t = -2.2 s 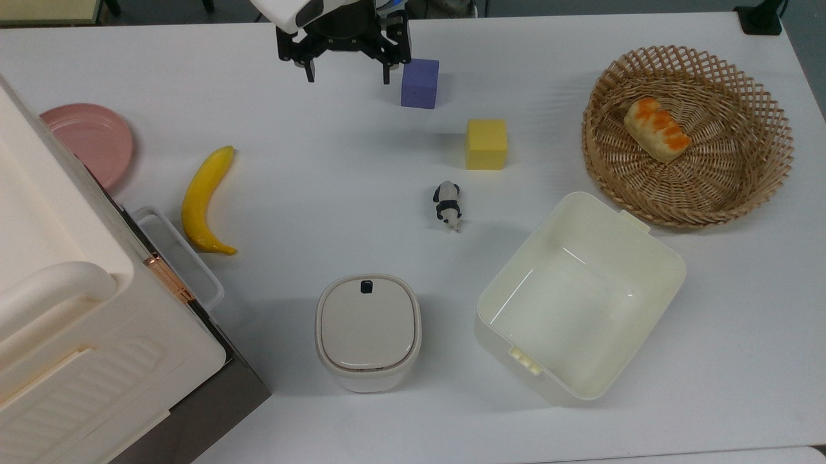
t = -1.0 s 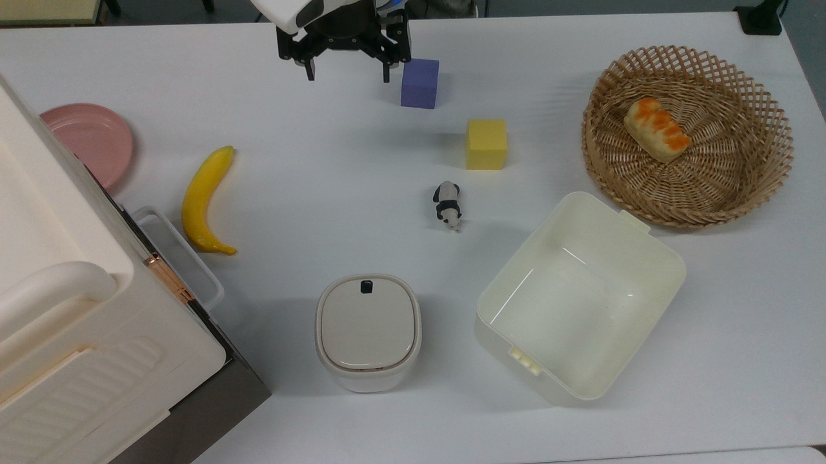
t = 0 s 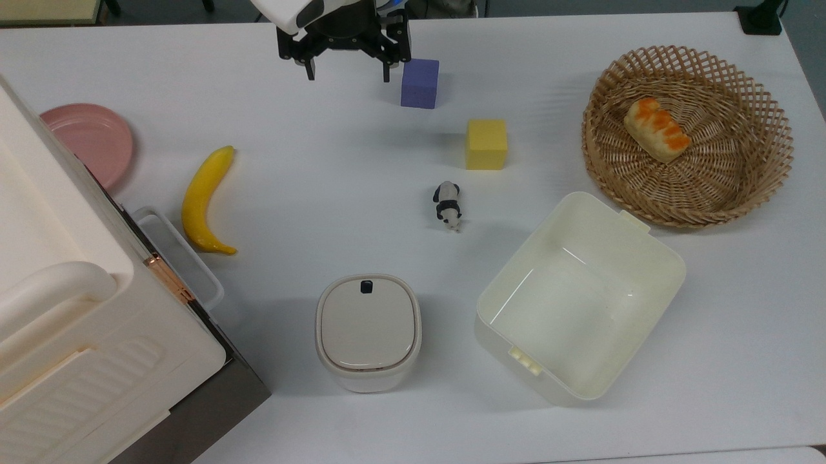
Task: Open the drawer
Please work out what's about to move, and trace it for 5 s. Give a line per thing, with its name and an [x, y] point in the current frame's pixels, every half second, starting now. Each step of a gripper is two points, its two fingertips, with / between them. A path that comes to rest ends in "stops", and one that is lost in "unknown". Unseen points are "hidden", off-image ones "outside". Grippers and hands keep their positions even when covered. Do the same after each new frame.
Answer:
gripper: [315, 75]/[383, 77] [315, 66]/[383, 67] [316, 68]/[383, 69] [302, 94]/[370, 97] [246, 128]/[315, 131] [156, 185]/[227, 183] [136, 210]/[204, 208] [136, 212]/[204, 210] [138, 225]/[207, 222] [137, 227]/[202, 224] [176, 256]/[235, 246]

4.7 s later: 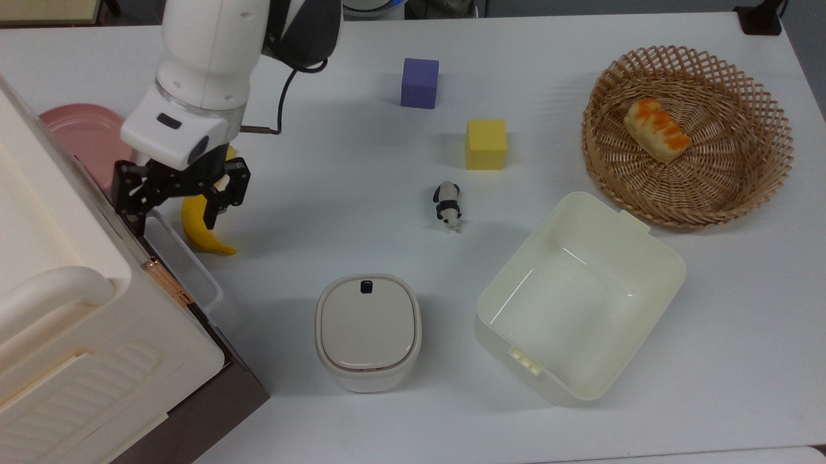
wooden drawer with white handle: [110, 294] [110, 294] [114, 291] [122, 286] [140, 277] [155, 269] [155, 269] [155, 269] [155, 269] [160, 266] [178, 257]
gripper: [141, 231]/[205, 227] [182, 258]/[239, 248] [186, 259]/[205, 256] [189, 258]/[201, 257] [209, 243]/[220, 241] [272, 208]/[278, 206] [267, 202]/[283, 198] [223, 224]/[251, 218] [225, 239]/[247, 234] [229, 239]/[240, 236] [250, 227]/[259, 225]

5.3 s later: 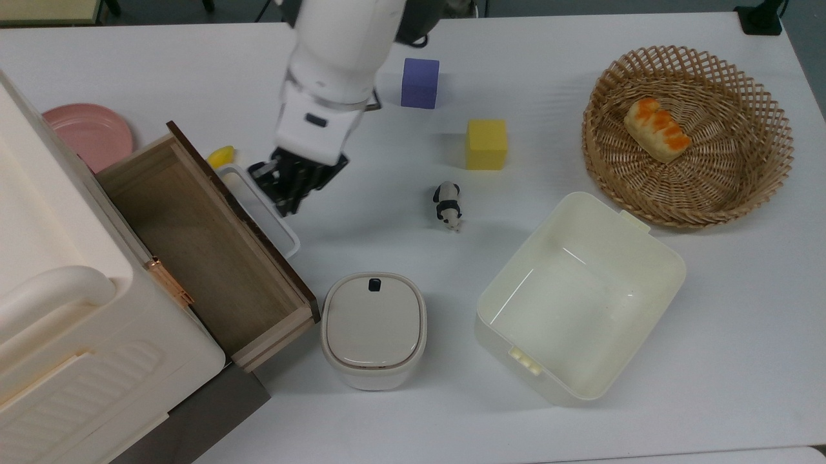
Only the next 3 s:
gripper: [279, 214]/[286, 212] [316, 200]/[327, 196] [300, 140]/[366, 134] [290, 129]/[358, 133] [287, 116]/[354, 119] [283, 106]/[351, 110] [267, 102]/[336, 107]

